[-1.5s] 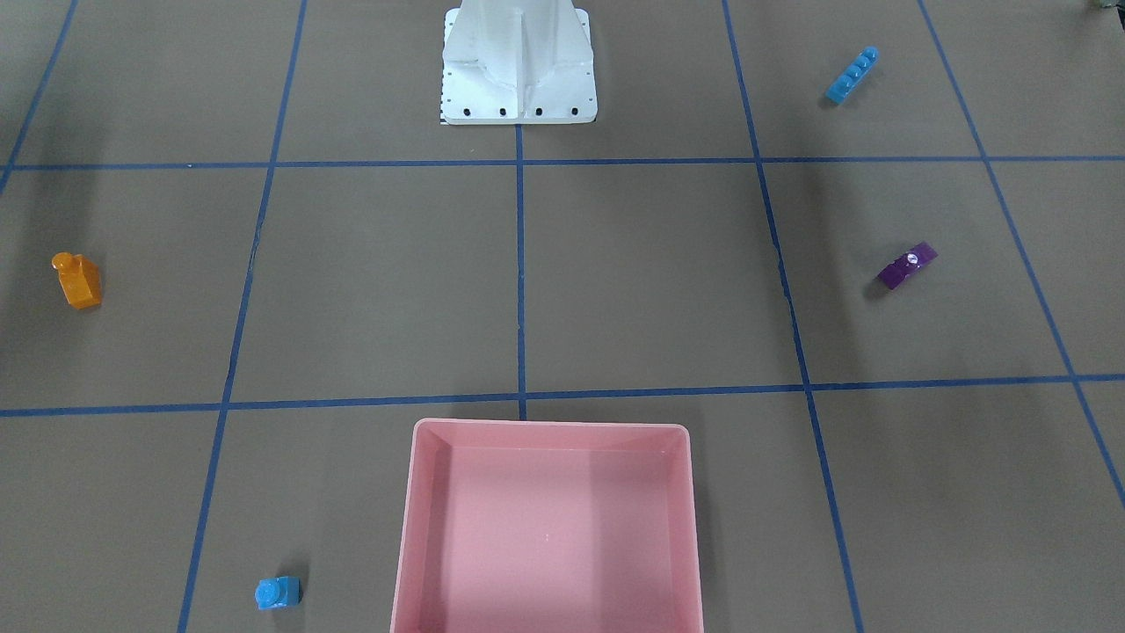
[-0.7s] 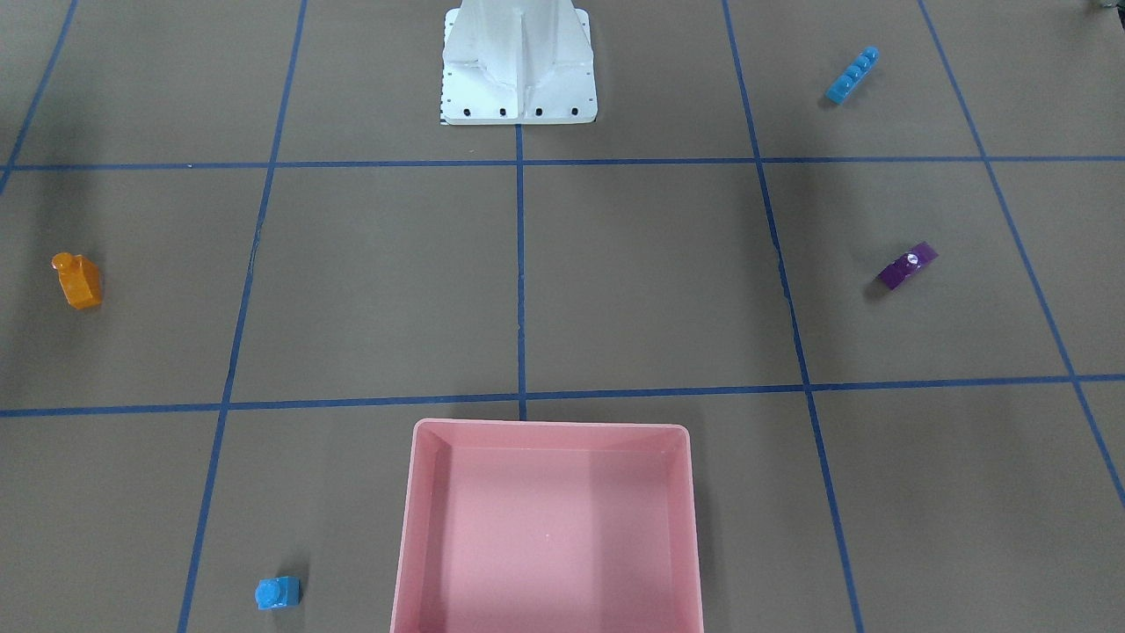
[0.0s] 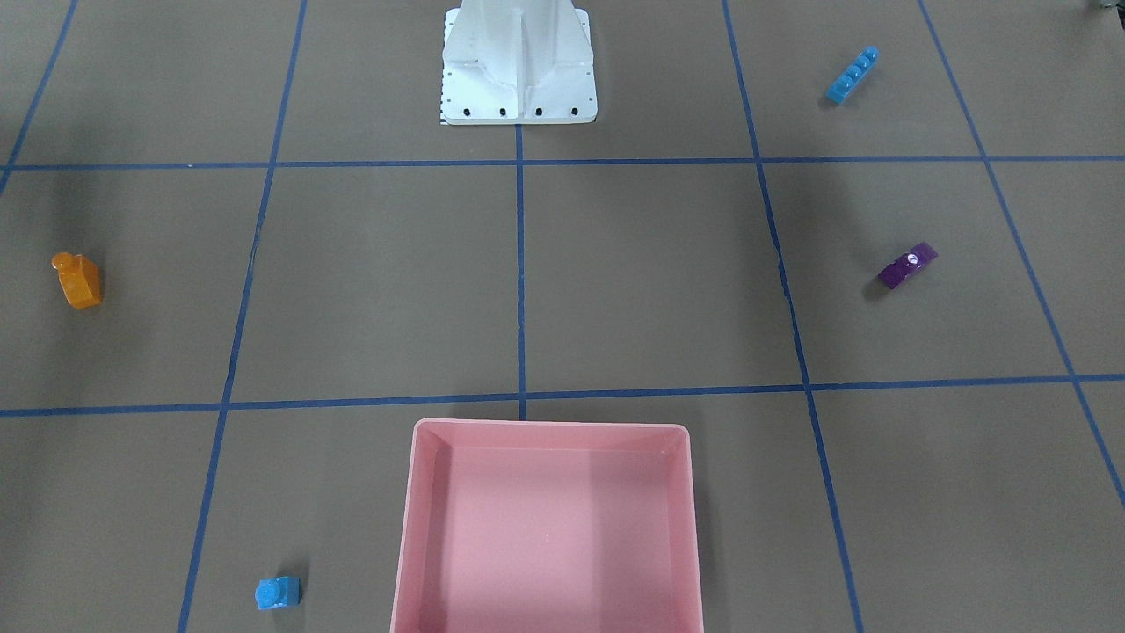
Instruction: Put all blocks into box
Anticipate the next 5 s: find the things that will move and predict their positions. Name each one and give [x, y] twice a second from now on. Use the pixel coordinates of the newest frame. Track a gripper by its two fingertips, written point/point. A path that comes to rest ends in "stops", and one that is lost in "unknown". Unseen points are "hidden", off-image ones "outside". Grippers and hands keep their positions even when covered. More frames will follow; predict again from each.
purple block: [907, 265] [907, 265] [907, 265] [907, 265] [907, 265] [906, 264] [905, 264] [859, 267] [808, 275] [693, 378] [631, 438]
robot's left gripper: outside/[1094, 265] [1031, 307]/[967, 275] [967, 301]/[911, 266] [945, 284]/[895, 249] [936, 280]/[893, 249] [922, 277]/[896, 258] [907, 269]/[888, 256] [852, 262]/[831, 251] [773, 306]/[747, 300] [699, 386]/[668, 384] [629, 471]/[599, 476]
robot's right gripper: outside outside outside outside outside outside outside outside [21, 322]/outside [49, 375]/outside [78, 421]/outside

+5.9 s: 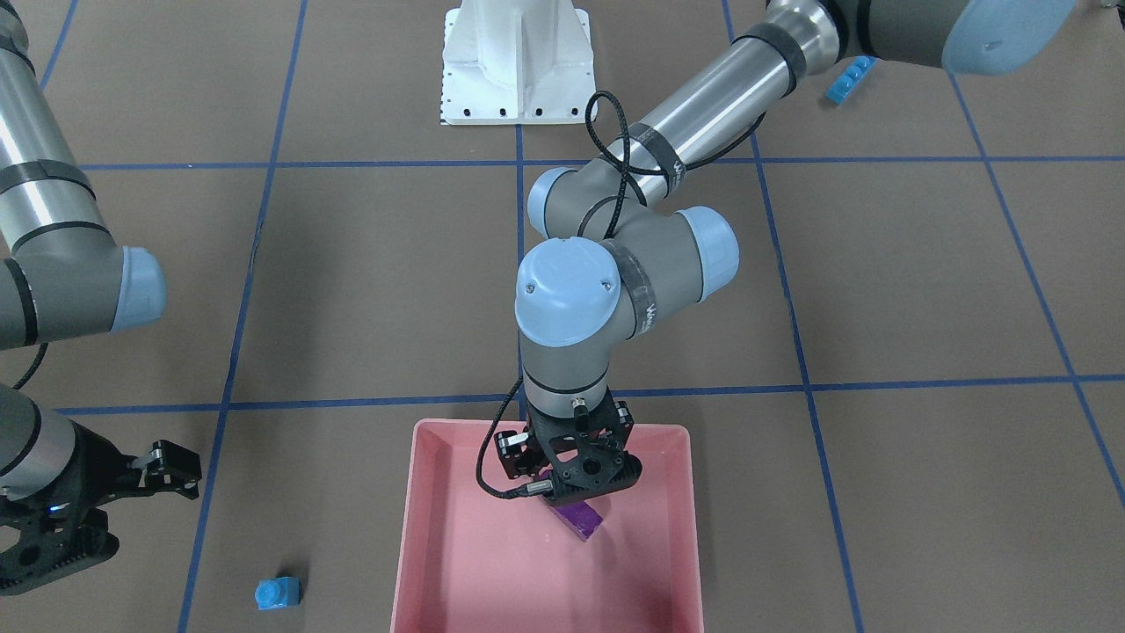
small blue block: [278, 593] [278, 593] [278, 593] [278, 593] [278, 593] [286, 591] [295, 589] [313, 579] [394, 516] [436, 484] hidden
robot's left gripper: [588, 469]/[537, 482] [598, 458]/[519, 466] [697, 443]/[619, 435] [795, 426]/[721, 408] [801, 420]/[728, 401] [800, 420]/[727, 400] [808, 412]/[735, 392] [919, 369]/[849, 342] [1017, 312]/[951, 281] [1036, 241]/[974, 212] [1041, 187]/[979, 160]
robot's right gripper: [197, 493]/[113, 524] [244, 520]/[163, 552] [295, 549]/[220, 567] [310, 561]/[239, 570] [302, 578]/[243, 585] [300, 586]/[258, 591] [296, 596]/[266, 600] [325, 571]/[291, 576] [386, 526]/[350, 528] [501, 484]/[470, 482] [546, 479]/[511, 476]

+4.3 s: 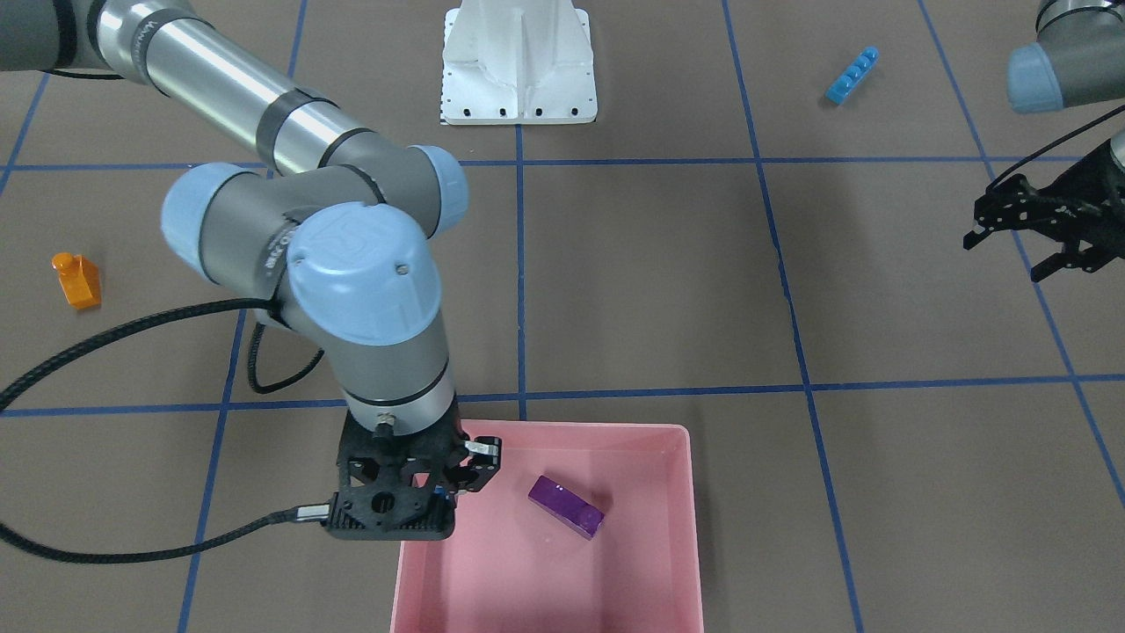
small blue block: [436, 484] hidden hidden hidden hidden [475, 459] stops
robot's left gripper: [1032, 277]/[968, 246] [1039, 212]/[977, 184] [1042, 157]/[982, 131] [1045, 104]/[987, 78] [1025, 85]/[971, 56] [977, 109]/[924, 83] [902, 107]/[853, 86] [884, 84]/[839, 68] [860, 82]/[820, 67] [854, 82]/[821, 69] [845, 77]/[830, 71]
robot's right gripper: [449, 501]/[415, 500] [533, 482]/[505, 479] [555, 479]/[494, 474] [532, 426]/[445, 421] [401, 306]/[315, 307] [253, 210]/[166, 213] [179, 145]/[95, 146] [161, 122]/[78, 121] stops

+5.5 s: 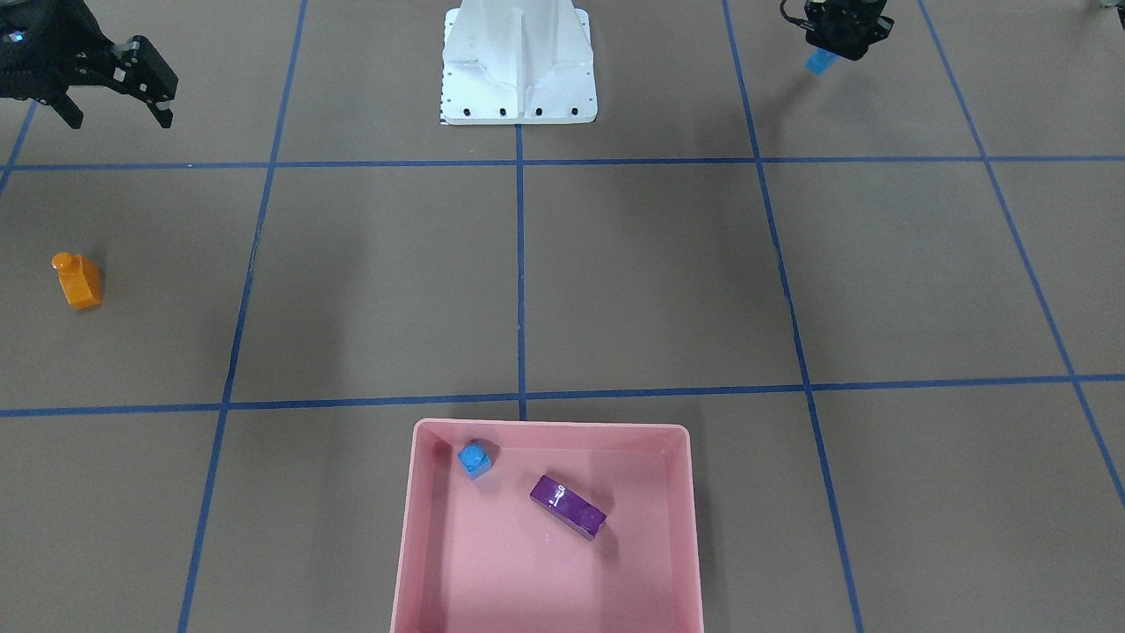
long blue block: [828, 51] [795, 71] [741, 120] [675, 185] [658, 301] [643, 419] [628, 536] [636, 542] stops
robot's left gripper: [838, 55]/[822, 49] [801, 73]/[784, 66] [735, 115]/[715, 108] [684, 183]/[660, 176] [638, 316]/[607, 313] [642, 471]/[612, 474] [637, 531]/[609, 538] [655, 526]/[602, 539] [675, 463]/[593, 468] [690, 436]/[611, 437] [688, 434]/[609, 435]
robot's right gripper: [167, 124]/[84, 125] [173, 145]/[89, 148] [124, 187]/[32, 197] [83, 256]/outside [50, 318]/outside [26, 312]/outside [16, 296]/outside [27, 290]/outside [60, 281]/outside [86, 273]/[18, 286] [101, 275]/[38, 289]

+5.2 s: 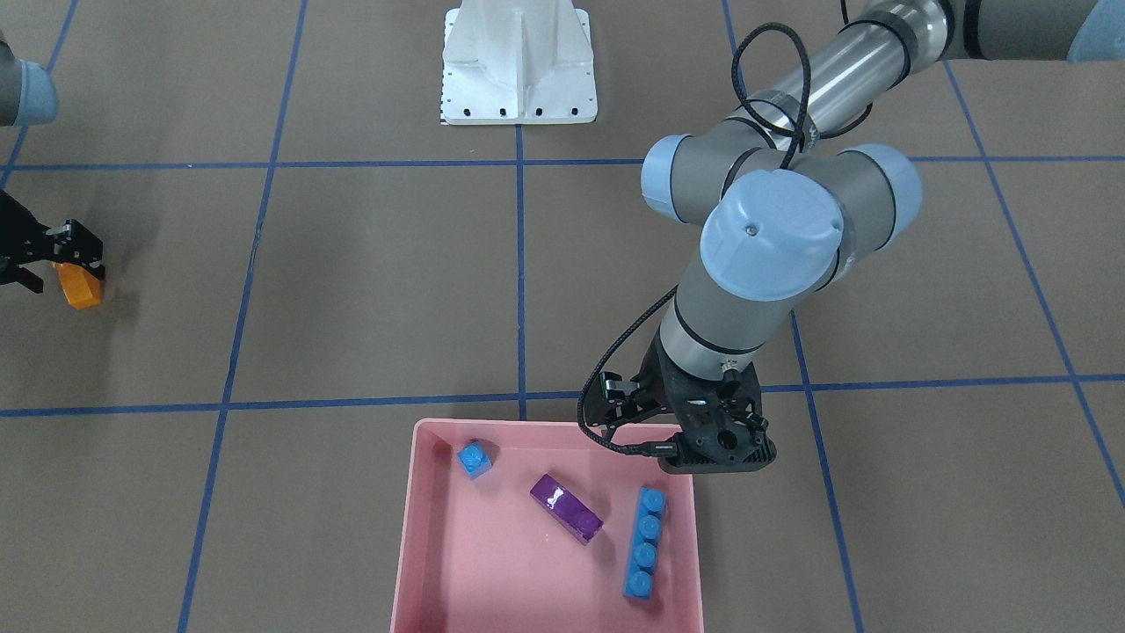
orange block: [77, 281] [105, 305] [133, 328] [161, 351] [272, 408] [385, 466] [476, 508] [495, 500] [474, 513] stops
robot's left gripper: [688, 434]/[608, 435] [686, 432]/[606, 433] [708, 407]/[630, 403] [756, 351]/[679, 338] [790, 325]/[714, 308] [790, 324]/[715, 306] [791, 323]/[716, 305] [789, 323]/[714, 305] [791, 322]/[715, 305] [812, 300]/[738, 282] [922, 289]/[848, 276]
robot's right gripper: [103, 277]/[49, 289] [94, 281]/[71, 287] [121, 308]/[95, 314] [176, 349]/[145, 354] [288, 430]/[254, 432] [414, 492]/[381, 492] [504, 510]/[473, 509] [535, 499]/[489, 498] [553, 492]/[470, 489] [476, 428]/[385, 425] [273, 323]/[182, 330]

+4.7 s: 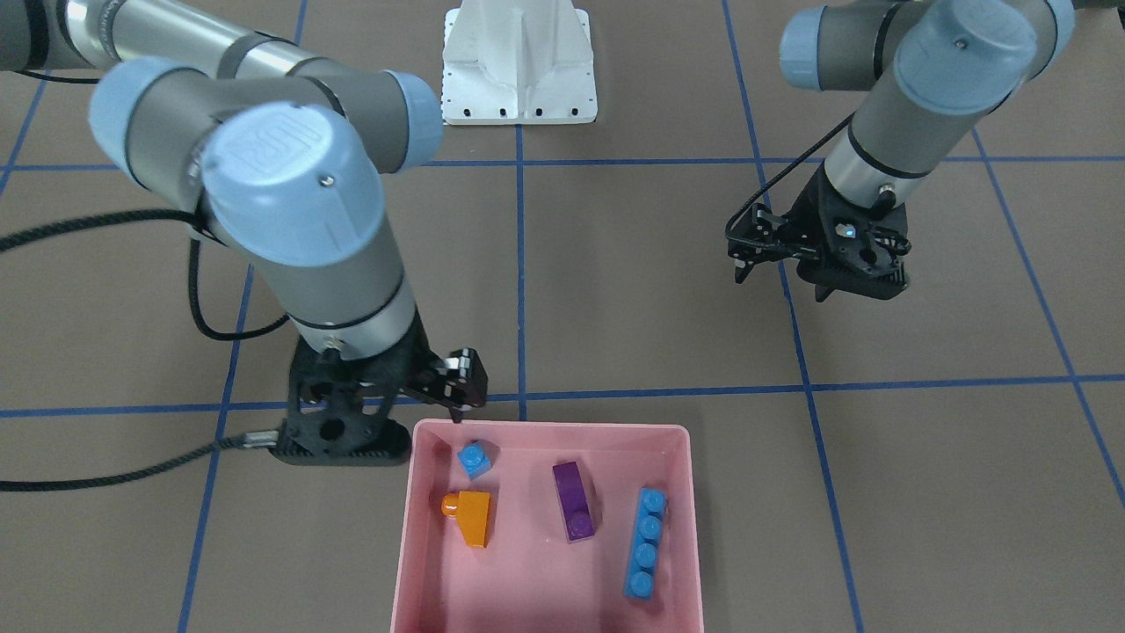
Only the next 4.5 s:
robot's left gripper: [834, 292]/[761, 276] [975, 290]/[899, 276] outside/[1057, 249] outside/[1107, 232] outside/[1110, 232] outside/[1123, 220] outside outside stops
robot's right gripper: [410, 390]/[318, 391] [217, 297]/[126, 305] [65, 220]/outside outside outside outside outside outside outside outside

